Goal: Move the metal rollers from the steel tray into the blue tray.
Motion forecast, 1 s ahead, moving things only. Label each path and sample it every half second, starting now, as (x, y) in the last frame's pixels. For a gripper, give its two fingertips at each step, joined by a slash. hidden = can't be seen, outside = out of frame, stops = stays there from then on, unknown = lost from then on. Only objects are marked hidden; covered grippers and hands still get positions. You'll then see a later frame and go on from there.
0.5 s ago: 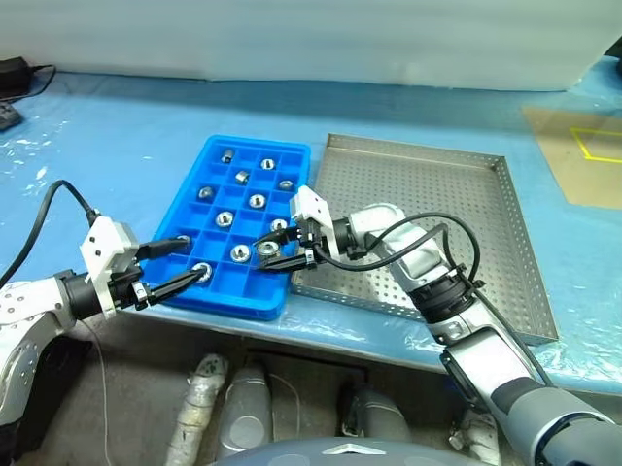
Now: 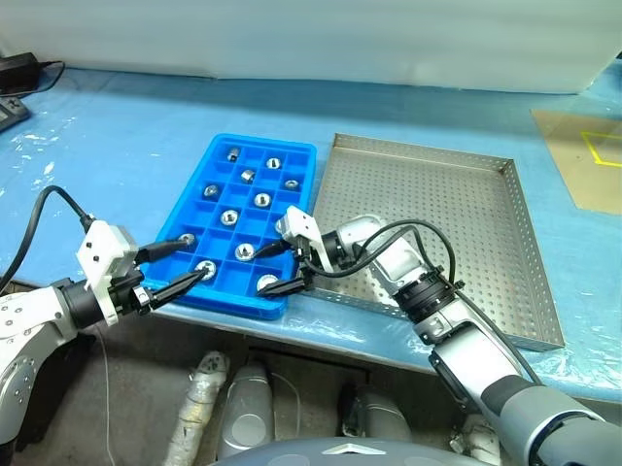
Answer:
metal roller: (267, 284) (265, 289) (250, 283)
left gripper: (187, 243)/(208, 271) (211, 214)/(229, 242) (267, 189)/(283, 214)
right gripper: (252, 256)/(258, 293) (304, 187)/(294, 226) (366, 174)/(341, 201)

